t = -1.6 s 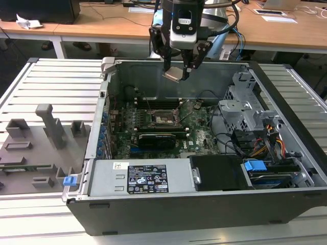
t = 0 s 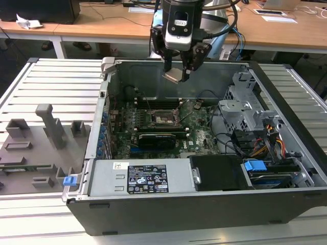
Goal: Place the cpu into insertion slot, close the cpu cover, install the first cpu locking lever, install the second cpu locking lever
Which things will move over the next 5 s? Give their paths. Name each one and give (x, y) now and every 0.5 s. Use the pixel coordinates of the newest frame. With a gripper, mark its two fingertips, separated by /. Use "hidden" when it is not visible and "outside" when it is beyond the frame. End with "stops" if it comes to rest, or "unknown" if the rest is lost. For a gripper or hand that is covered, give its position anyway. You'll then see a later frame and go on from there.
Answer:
gripper: (184, 80)/(169, 73) (184, 81)/(169, 73) (184, 81)/(169, 73) (184, 82)/(170, 74) (184, 82)/(170, 74) (184, 82)/(170, 74) (184, 83)/(170, 74) (183, 84)/(171, 75) (182, 86)/(171, 76) (181, 86)/(169, 77) (180, 87)/(169, 78)

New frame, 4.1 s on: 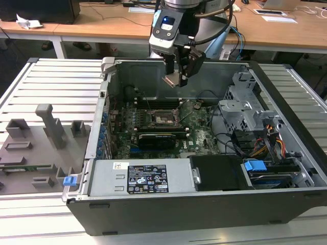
gripper: (182, 86)/(171, 76) (180, 86)/(169, 77) (180, 87)/(169, 78) (179, 88)/(169, 78) (179, 89)/(169, 79) (179, 89)/(170, 79) (179, 90)/(170, 79) (178, 90)/(170, 80) stops

